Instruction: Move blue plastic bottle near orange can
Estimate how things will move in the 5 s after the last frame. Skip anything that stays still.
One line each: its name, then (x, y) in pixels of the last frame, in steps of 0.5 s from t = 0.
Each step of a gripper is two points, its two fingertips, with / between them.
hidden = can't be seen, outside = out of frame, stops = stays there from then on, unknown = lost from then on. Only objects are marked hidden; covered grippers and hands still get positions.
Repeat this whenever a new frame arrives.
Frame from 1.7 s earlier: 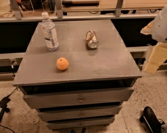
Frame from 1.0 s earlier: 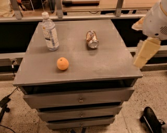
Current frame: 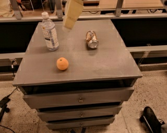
clear plastic bottle: (50, 33) (50, 33) (50, 33) (50, 33) (50, 33) (50, 33) (50, 33) (49, 32) (50, 30) (51, 27) (52, 25)
robot gripper with yellow fingers: (66, 31)/(64, 0) (63, 33)/(63, 1) (61, 36)/(62, 2) (54, 32)/(62, 3) (50, 33)/(57, 6) (45, 36)/(52, 12) (43, 38)/(49, 18) (41, 35)/(46, 21) (41, 33)/(46, 19) (42, 31)/(47, 16) (43, 29)/(49, 12)

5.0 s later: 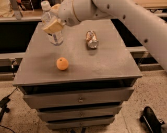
clear plastic bottle: (52, 25) (55, 25) (59, 27) (61, 29) (61, 30) (60, 32) (60, 34) (60, 35) (59, 37) (59, 39) (59, 39)
robot gripper with yellow fingers: (43, 29)/(49, 12) (45, 30)/(52, 13) (49, 31)/(56, 15) (52, 32)/(59, 17) (51, 33)/(59, 18) (51, 34)/(59, 20) (51, 35)/(58, 21) (51, 36)/(58, 22) (50, 39)/(57, 24) (50, 40)/(57, 26) (50, 41)/(57, 26)

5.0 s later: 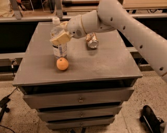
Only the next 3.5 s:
robot gripper with yellow fingers: (50, 41)/(57, 26) (51, 42)/(57, 27) (51, 42)/(57, 27) (52, 43)/(58, 27) (52, 44)/(59, 27) (55, 47)/(62, 24) (58, 50)/(64, 21) (67, 47)/(75, 18)

